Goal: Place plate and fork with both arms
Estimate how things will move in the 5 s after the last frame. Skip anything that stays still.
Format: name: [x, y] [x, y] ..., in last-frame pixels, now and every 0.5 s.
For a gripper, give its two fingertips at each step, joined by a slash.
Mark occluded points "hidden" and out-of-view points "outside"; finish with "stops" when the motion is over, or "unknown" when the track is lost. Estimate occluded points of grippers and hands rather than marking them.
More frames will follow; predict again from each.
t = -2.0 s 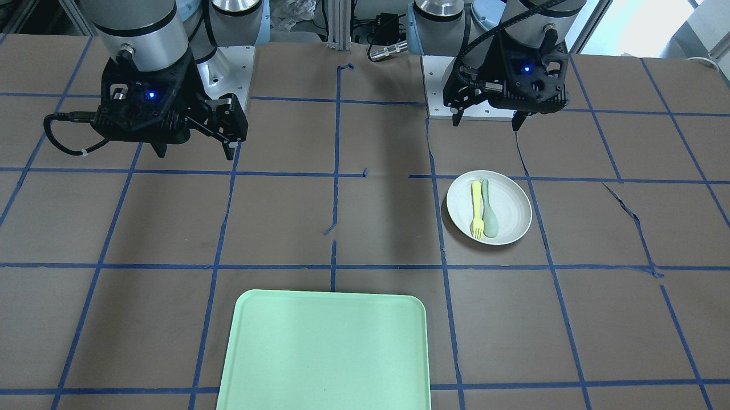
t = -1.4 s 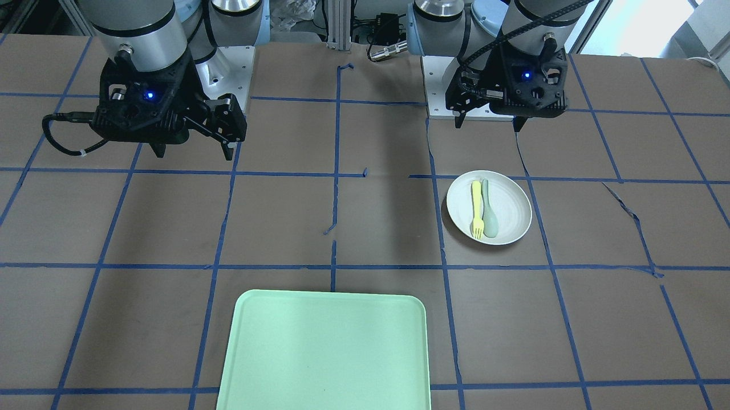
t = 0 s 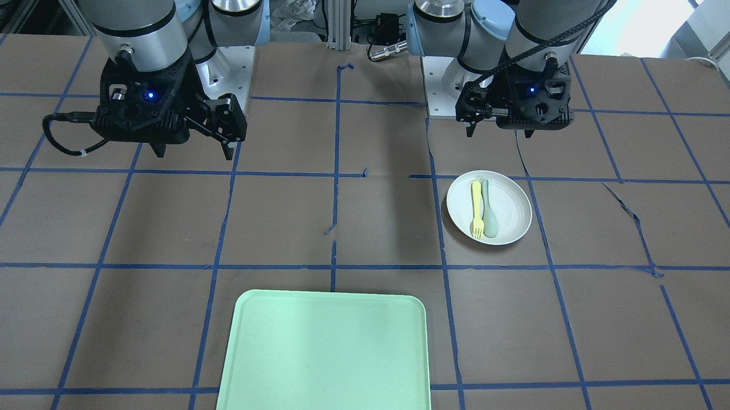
white round plate: [489, 207] [489, 207] [489, 207] [489, 207] [489, 207] [488, 207] [487, 207] [485, 209] [487, 214] [496, 230] [456, 276]
yellow plastic fork: [477, 210] [477, 210] [477, 210] [477, 210] [476, 210] [476, 210] [475, 210] [474, 212] [478, 218] [486, 234] [446, 280]
pale green spoon: [489, 211] [489, 211] [489, 211] [489, 211] [488, 211] [487, 211] [486, 211] [485, 212] [489, 216] [498, 233] [459, 276]
robot's left gripper: [524, 135]/[471, 135] [545, 141]/[493, 140] [576, 176]/[533, 172] [570, 195]/[537, 188] [548, 207]/[522, 201] [533, 210]/[512, 206] [521, 208]/[511, 206] [515, 207]/[514, 207] [518, 209]/[517, 209] [539, 227]/[537, 226] [511, 273]/[510, 273]

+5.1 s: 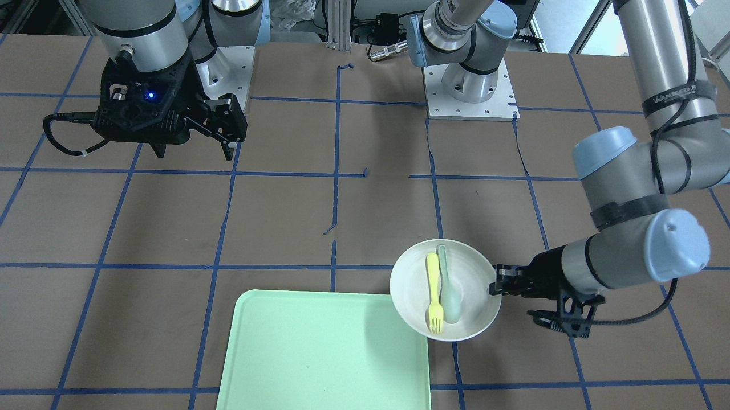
white round plate: [445, 289] [371, 336] [346, 346] [329, 350] [322, 352] stops
yellow plastic fork: [435, 293] [362, 338] [337, 347] [321, 351] [314, 353] stops
pale green spoon: [448, 288] [376, 332] [352, 342] [337, 346] [330, 347] stops
robot's left gripper: [494, 288]/[492, 288] [422, 339]/[420, 338] [384, 355]/[382, 354] [375, 354]/[369, 352] [407, 343]/[369, 332] [480, 279]/[430, 268] [510, 196]/[458, 190] [512, 146]/[462, 145] [516, 134]/[467, 136] stops
robot's right gripper: [229, 155]/[166, 153] [228, 156]/[166, 153] [229, 156]/[166, 153] [229, 155]/[167, 153] [229, 156]/[167, 153] [230, 156]/[168, 153] [240, 196]/[178, 195] [263, 292]/[204, 291] [296, 342]/[247, 342] [313, 346]/[281, 348] [321, 341]/[293, 343]

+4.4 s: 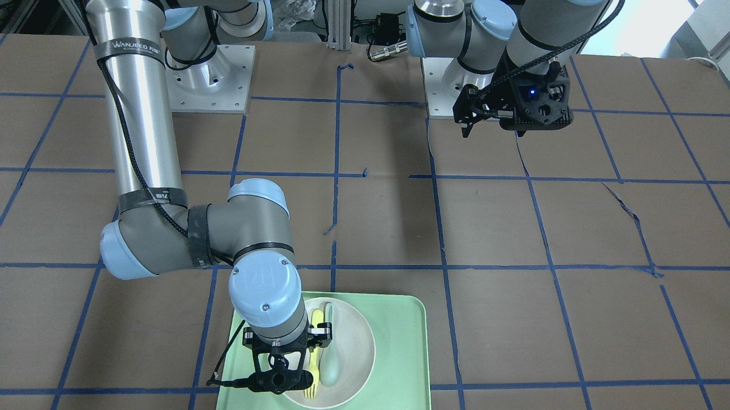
yellow plastic fork: [314, 353] [314, 353] [314, 353] [313, 353] [313, 354] [311, 355] [306, 355] [302, 356] [270, 354] [240, 352] [243, 351]
robot's right gripper: [313, 346]/[276, 348] [320, 342]/[292, 344] [323, 339]/[295, 340] [320, 337]/[294, 339] [323, 337]/[296, 338] [326, 335]/[301, 336] [318, 334]/[307, 335] [312, 334]/[301, 334] [255, 332]/[244, 331] stops

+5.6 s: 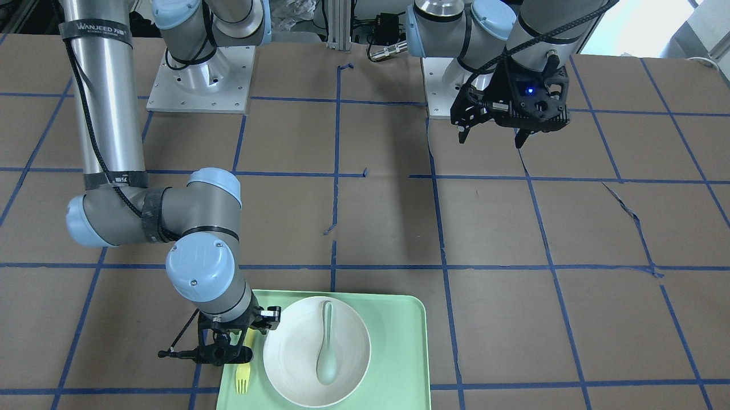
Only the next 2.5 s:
robot's right gripper: [263, 330]/[242, 330] [265, 311]/[218, 311] [241, 253]/[184, 252] [226, 191]/[166, 191] [226, 174]/[165, 173] [227, 169]/[166, 168]

